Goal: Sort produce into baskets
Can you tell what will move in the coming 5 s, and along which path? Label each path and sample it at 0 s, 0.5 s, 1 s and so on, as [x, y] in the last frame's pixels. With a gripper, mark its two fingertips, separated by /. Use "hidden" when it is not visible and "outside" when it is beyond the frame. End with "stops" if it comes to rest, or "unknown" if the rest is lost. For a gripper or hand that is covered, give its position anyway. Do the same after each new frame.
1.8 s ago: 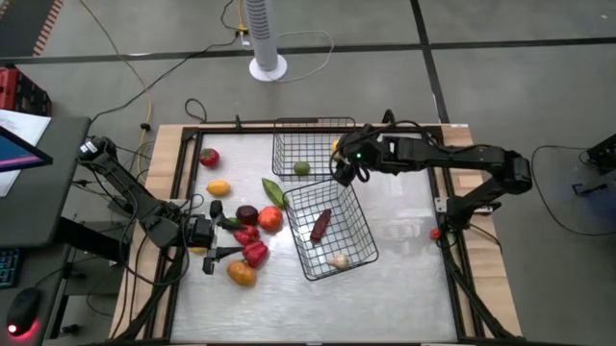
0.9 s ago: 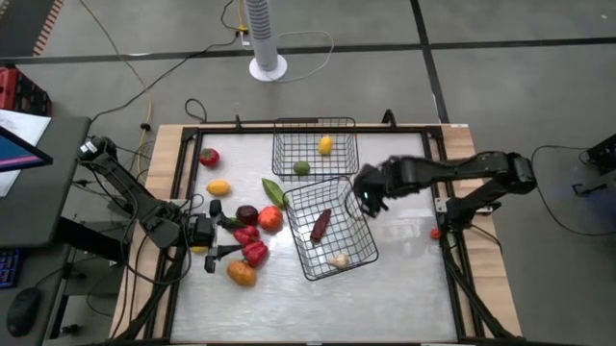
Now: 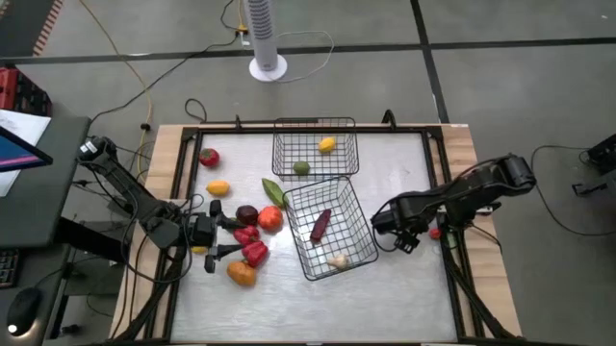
green cucumber: [274, 193] [274, 193] [274, 193] [245, 188] [239, 186] stops
black wire basket: [329, 228] [330, 228] [326, 220] [309, 224] stops
purple sweet potato: [321, 226] [321, 226] [329, 219] [300, 233] [295, 236] stops
white garlic bulb: [339, 261] [339, 261] [335, 254] [320, 258] stops
robot's right gripper: [417, 239]/[427, 223] [420, 239]/[428, 222] [421, 236]/[428, 219] [422, 236]/[431, 219] [421, 237]/[430, 221] [420, 240]/[429, 224] [422, 238]/[428, 221] [432, 238]/[436, 220] [436, 237]/[438, 220] [436, 236]/[439, 222] [437, 232]/[438, 226]

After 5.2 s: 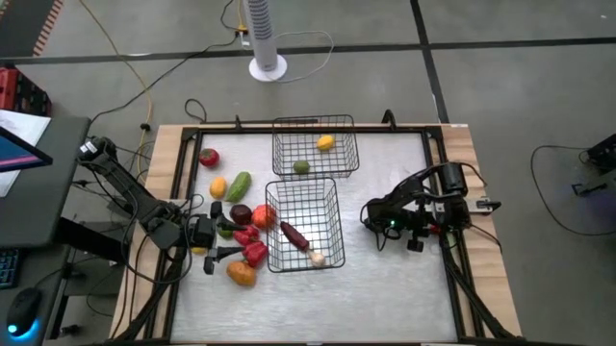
small red strawberry: [435, 230] [430, 229] [430, 229] [430, 229] [430, 229] [430, 229] [430, 228] [431, 227] [428, 222] [424, 214] [397, 203]
robot's right gripper: [437, 232]/[438, 226] [433, 230]/[435, 225] [432, 229]/[433, 224] [428, 229]/[431, 219] [424, 236]/[430, 220] [424, 236]/[430, 220] [431, 236]/[434, 220] [434, 232]/[436, 223] [431, 227]/[432, 219] [428, 217]/[430, 208] [407, 213]/[411, 205]

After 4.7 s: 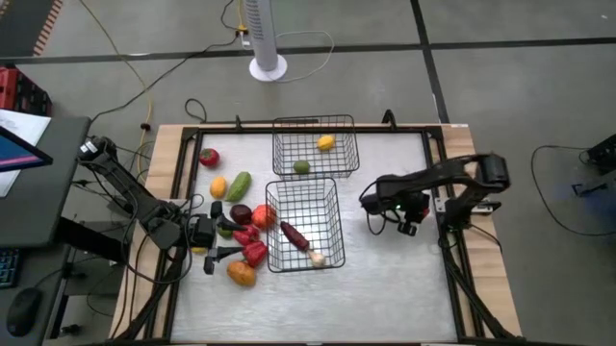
small red strawberry: [423, 211] [385, 198] [346, 185] [338, 175] [338, 165] [340, 168] [342, 173] stops
robot's left gripper: [247, 230]/[246, 248] [247, 230]/[246, 248] [247, 229]/[246, 247] [247, 229]/[246, 246] [246, 220]/[247, 237] [238, 198]/[245, 213] [245, 192]/[252, 202] [231, 171]/[242, 177] [237, 175]/[247, 182] stops
robot's right gripper: [426, 215]/[429, 206] [391, 213]/[395, 205] [343, 192]/[345, 183] [327, 176]/[331, 168] [331, 161]/[337, 151] [336, 161]/[344, 146] [356, 156]/[366, 140] [377, 166]/[385, 147] [376, 166]/[384, 148] [373, 169]/[381, 151] [373, 170]/[381, 152]

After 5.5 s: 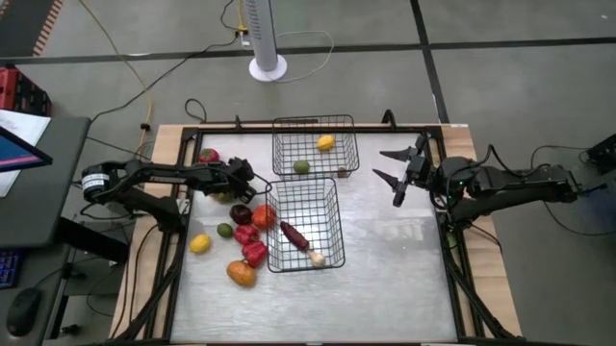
green cucumber: [231, 188] [241, 163] [275, 202] [308, 232] [319, 220] [307, 218] stops
dark purple avocado: [241, 214] [241, 214] [241, 214] hidden [241, 214] hidden [241, 214] [241, 214] [240, 213] [241, 212] [249, 195]
robot's left gripper: [236, 177]/[243, 182] [245, 158]/[252, 164] [286, 196]/[286, 207] [300, 195]/[304, 212] [273, 187]/[282, 203] [245, 195]/[255, 210] [232, 203]/[245, 213] [235, 201]/[249, 213] [231, 201]/[247, 213] [233, 203]/[246, 214] [241, 187]/[253, 199]

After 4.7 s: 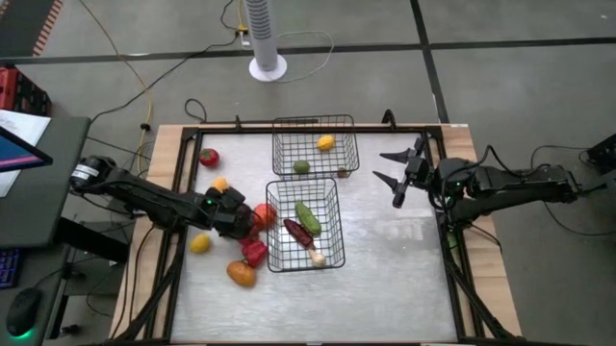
dark purple avocado: [242, 212] [254, 183] [267, 154] [283, 154] [290, 158] stops
orange-yellow oval fruit: [218, 187] hidden hidden [218, 188] [218, 188] [218, 188] [218, 189] [218, 189] hidden [250, 160] [262, 161]
green lime: [301, 167] [301, 167] [301, 167] [301, 167] [307, 161] [318, 160] stops
robot's left gripper: [237, 202]/[249, 213] [242, 168]/[256, 180] [261, 143]/[275, 155] [279, 144]/[291, 156] [279, 140]/[293, 157] [231, 150]/[248, 165] [214, 180]/[232, 192] [211, 183]/[228, 193] [216, 186]/[227, 191] [237, 172]/[247, 178] [269, 152]/[278, 160]

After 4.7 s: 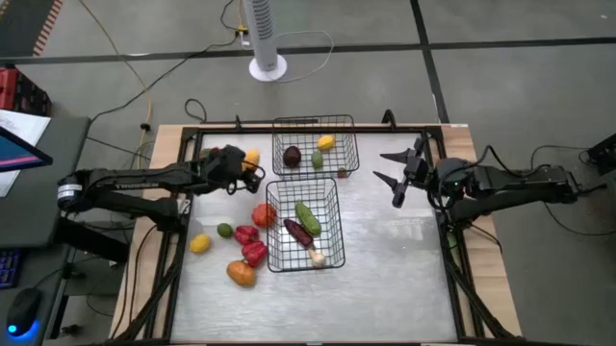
orange-yellow oval fruit: [250, 160] [270, 163] [291, 166] [311, 169] stops
red tomato with green stem: [209, 158] hidden hidden hidden [209, 158] hidden hidden hidden hidden hidden [253, 143]
robot's left gripper: [247, 159]/[257, 166] [277, 154]/[286, 162] [267, 148]/[280, 160] [222, 150]/[237, 160] [210, 147]/[225, 157] [204, 152]/[218, 163] [206, 149]/[222, 160] [204, 151]/[223, 163] [205, 154]/[224, 164] [205, 160]/[219, 168] [240, 141]/[252, 149]

